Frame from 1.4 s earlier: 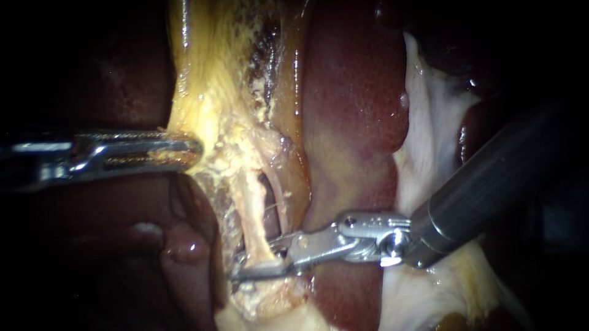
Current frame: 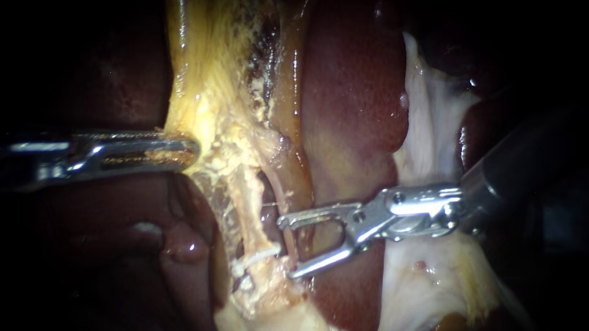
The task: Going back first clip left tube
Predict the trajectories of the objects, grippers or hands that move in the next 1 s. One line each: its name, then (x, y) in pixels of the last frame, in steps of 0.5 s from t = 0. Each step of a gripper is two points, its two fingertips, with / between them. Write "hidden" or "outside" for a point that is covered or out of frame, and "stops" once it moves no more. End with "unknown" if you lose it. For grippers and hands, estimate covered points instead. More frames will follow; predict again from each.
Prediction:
yellow gallbladder with tubes: (237, 120) (237, 120) (250, 120)
left gripper: (198, 146)/(195, 157) (198, 145)/(195, 156) (221, 145)/(219, 156)
right gripper: (279, 222)/(291, 275) (328, 166)/(340, 232) (341, 149)/(352, 217)

